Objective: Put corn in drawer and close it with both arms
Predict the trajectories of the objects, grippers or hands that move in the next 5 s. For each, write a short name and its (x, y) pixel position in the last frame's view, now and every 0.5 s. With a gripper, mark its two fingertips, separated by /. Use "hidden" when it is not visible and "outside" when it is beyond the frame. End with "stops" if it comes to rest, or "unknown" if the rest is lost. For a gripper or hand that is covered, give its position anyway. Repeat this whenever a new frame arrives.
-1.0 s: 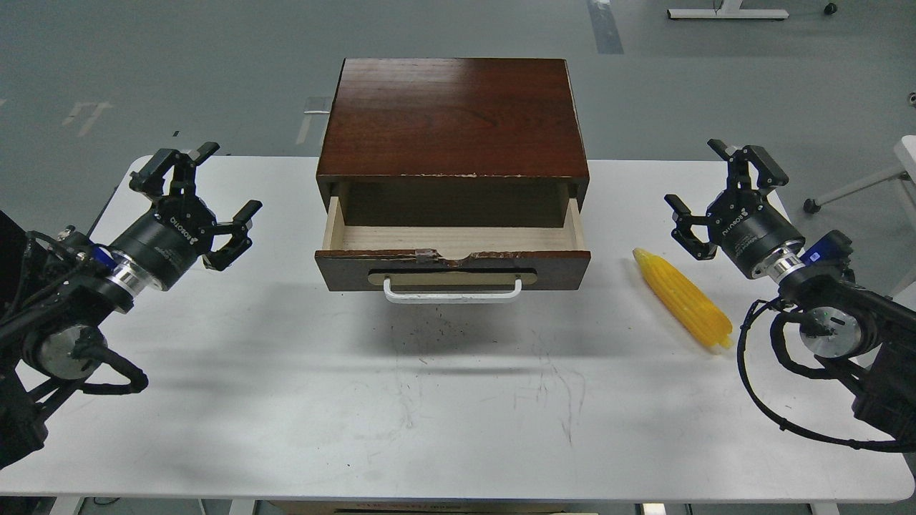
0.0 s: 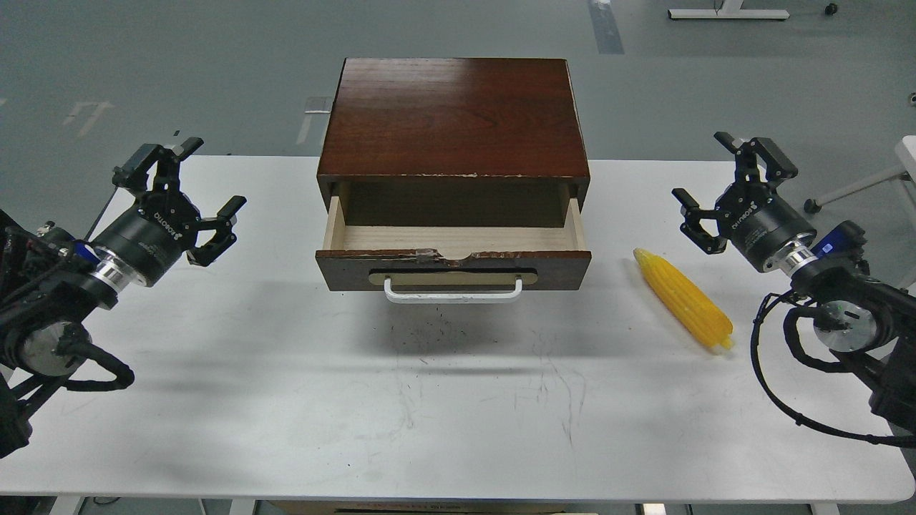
yellow corn cob: (683, 299) (683, 299) (683, 299) (683, 299) (677, 294) (645, 113) (494, 134) (453, 191) (460, 211) (487, 226) (488, 226)
robot's left gripper: (190, 135)/(235, 188) (189, 135)/(234, 187) (190, 135)/(235, 188) (192, 136)/(237, 188) (193, 137)/(238, 189) (191, 136)/(237, 189) (187, 133)/(233, 186) (179, 131)/(225, 184) (173, 128)/(220, 182) stops
robot's right gripper: (720, 135)/(679, 187) (730, 106)/(737, 152) (708, 262)/(751, 266) (676, 292)/(715, 291) (682, 304)/(687, 304) (660, 133)/(666, 132) (507, 143)/(511, 138) (479, 199)/(481, 190) (481, 235)/(493, 190) (451, 154)/(483, 101) (634, 10)/(655, 47)

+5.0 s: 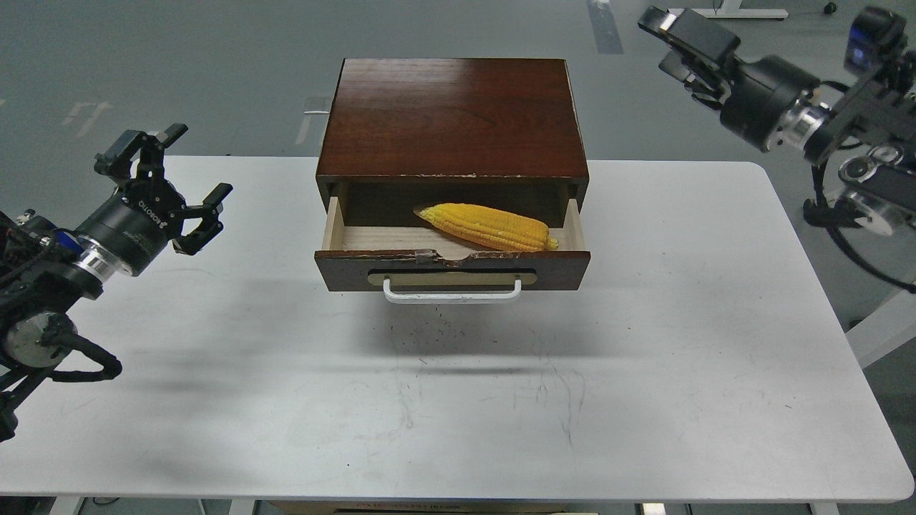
yellow corn cob: (488, 226) (488, 226) (488, 226) (488, 226) (488, 226) (488, 226) (488, 226) (485, 223) (478, 200) hidden hidden
wooden drawer with white handle: (452, 240) (452, 240) (452, 240) (452, 240) (452, 240) (452, 240) (452, 240) (450, 235) (449, 211) (451, 190) (452, 184)
robot's left gripper: (173, 122)/(220, 176) (158, 116)/(205, 171) outside/(288, 27) (511, 271)/(503, 260) (478, 377)/(478, 377) (453, 308)/(453, 308) (442, 303)/(442, 303) (430, 295)/(430, 295) (426, 265)/(426, 265) (422, 239)/(422, 239) (430, 228)/(430, 228)
robot's right gripper: (640, 15)/(659, 53) (719, 141)/(692, 192) (713, 157)/(684, 206) (710, 163)/(683, 213) (709, 171)/(683, 220) (709, 172)/(682, 221) (710, 178)/(683, 227) (714, 182)/(687, 230) (714, 185)/(688, 233) stops

